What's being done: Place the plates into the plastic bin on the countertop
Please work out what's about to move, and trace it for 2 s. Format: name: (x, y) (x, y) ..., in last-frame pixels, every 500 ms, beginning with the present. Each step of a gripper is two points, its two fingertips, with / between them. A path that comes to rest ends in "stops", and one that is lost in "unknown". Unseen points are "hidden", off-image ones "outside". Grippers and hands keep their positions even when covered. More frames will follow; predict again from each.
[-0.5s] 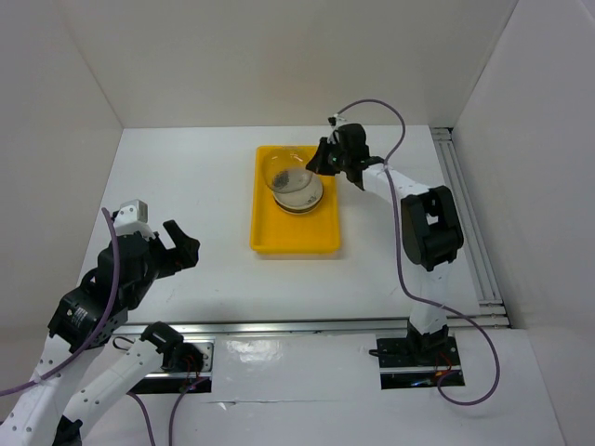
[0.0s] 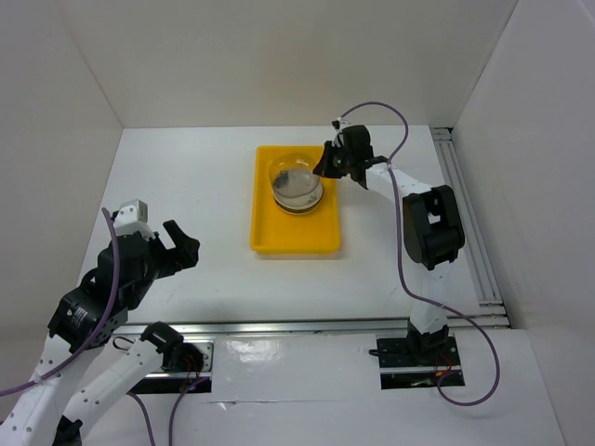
clear plastic plate: (295, 175) (297, 187) stops
robot's left gripper: (165, 249)/(197, 240) (165, 249)/(197, 240) (165, 249)/(197, 240) (163, 249)/(196, 243) (135, 253)/(169, 245)
robot's right gripper: (314, 172)/(314, 172) (305, 174)/(322, 175) (304, 143)/(332, 142) (365, 193)/(400, 190) (380, 224)/(414, 222)

